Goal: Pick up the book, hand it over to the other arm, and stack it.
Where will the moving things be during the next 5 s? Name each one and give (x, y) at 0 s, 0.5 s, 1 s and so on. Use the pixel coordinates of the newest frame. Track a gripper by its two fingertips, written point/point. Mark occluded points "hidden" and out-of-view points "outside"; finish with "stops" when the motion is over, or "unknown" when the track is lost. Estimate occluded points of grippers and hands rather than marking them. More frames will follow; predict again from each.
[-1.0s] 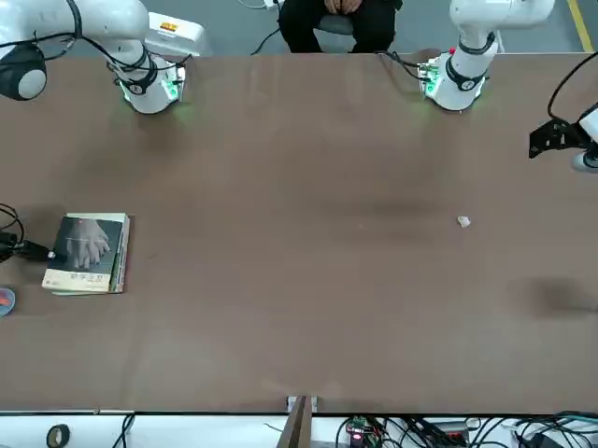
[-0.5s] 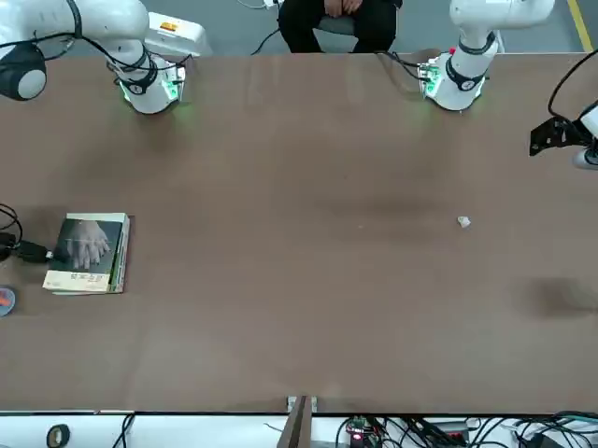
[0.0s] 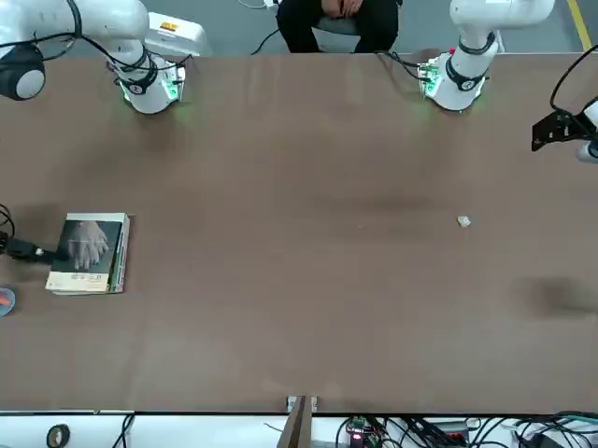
left gripper: (64, 256)/(60, 262) (45, 252)/(44, 261) (34, 250)/(33, 258) (22, 249)/(18, 257) (20, 253)/(16, 261) (33, 259)/(31, 266) (47, 255)/(45, 262) (62, 250)/(59, 258) (62, 238)/(59, 245) (47, 216)/(44, 225) (37, 207)/(33, 217)
right gripper: (533, 151)/(536, 150) (533, 151)/(536, 150) (533, 151)/(536, 150) (533, 150)/(537, 149) (537, 149)/(541, 148) (544, 150)/(548, 149) (548, 151)/(552, 150) (552, 152)/(557, 152) stops

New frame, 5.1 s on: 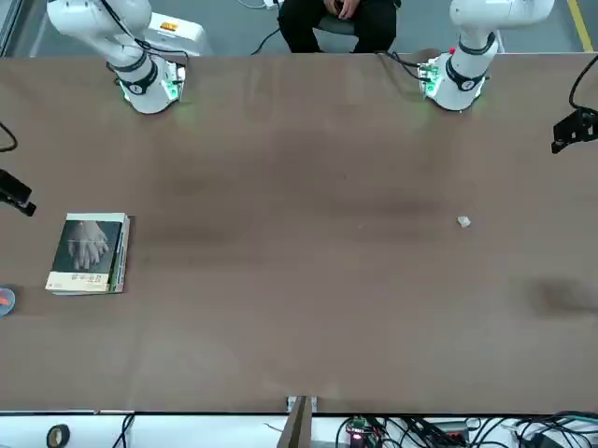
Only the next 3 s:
left gripper: (36, 206)/(31, 216) (24, 195)/(20, 204) (30, 191)/(24, 201) (34, 190)/(28, 200) (36, 190)/(30, 200) stops

